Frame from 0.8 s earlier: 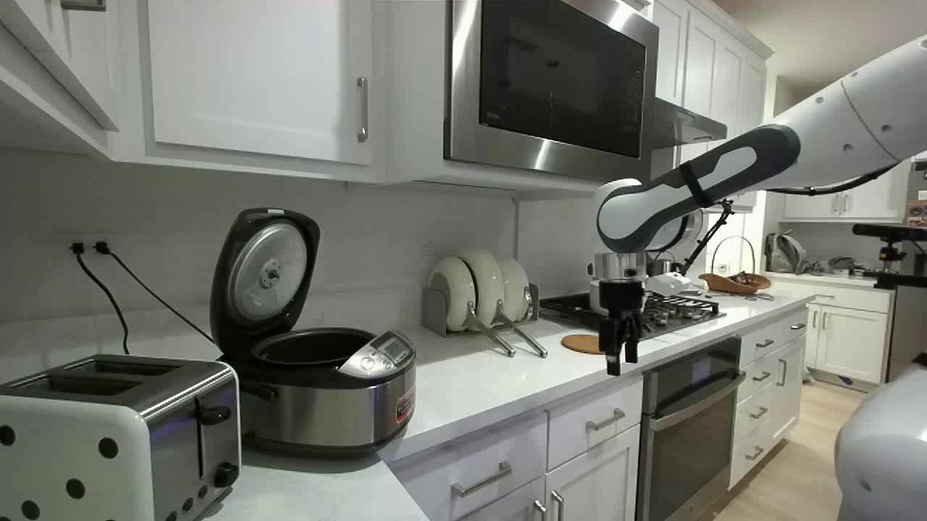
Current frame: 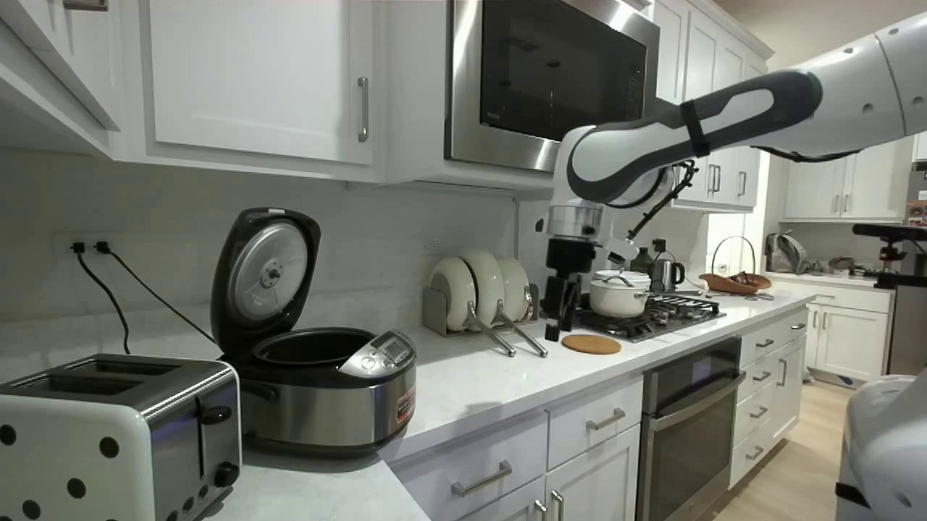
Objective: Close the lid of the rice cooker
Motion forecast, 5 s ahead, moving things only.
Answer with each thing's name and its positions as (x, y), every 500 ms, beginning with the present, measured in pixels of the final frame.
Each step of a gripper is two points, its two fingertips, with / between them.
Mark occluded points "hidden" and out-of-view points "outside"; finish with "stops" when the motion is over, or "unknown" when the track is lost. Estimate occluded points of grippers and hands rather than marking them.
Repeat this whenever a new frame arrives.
gripper: (564, 332)/(552, 341) (503, 269)/(499, 274) (443, 198)/(440, 194) (349, 138)/(333, 133) (256, 89)/(243, 87) (217, 106)/(217, 106) (196, 131)/(195, 131) (187, 153)/(186, 153) (211, 176)/(210, 177) (246, 210)/(245, 210) (269, 224)/(269, 224)

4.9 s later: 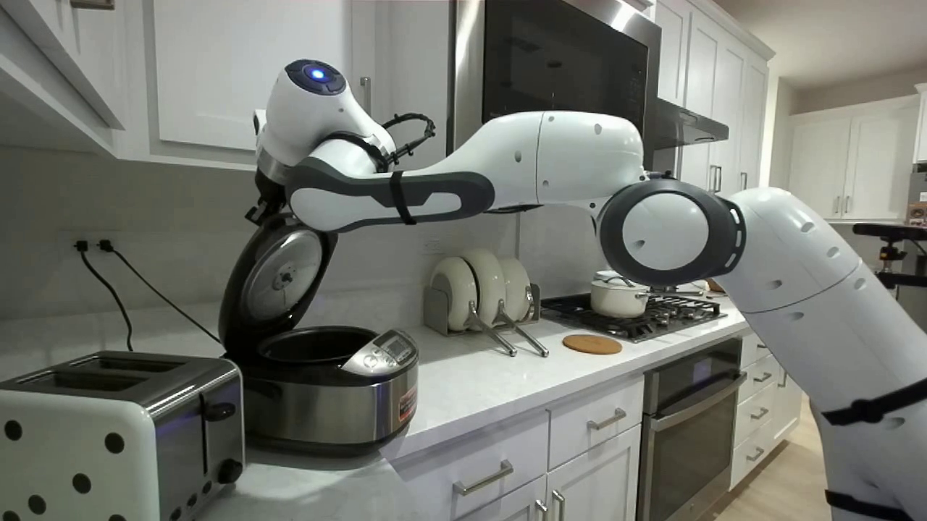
black rice cooker lid: (277, 281) (285, 288) (295, 301) (302, 315) (304, 330) (306, 343) stops
gripper: (266, 223)/(265, 223) (290, 232)/(290, 233) (309, 259)/(309, 259) (327, 279)/(326, 279) (341, 309)/(340, 309) (342, 313)/(342, 313) (343, 314)/(342, 314) (343, 314)/(343, 314) (347, 315)/(347, 315) (355, 319)/(351, 322) (342, 283)/(329, 294)

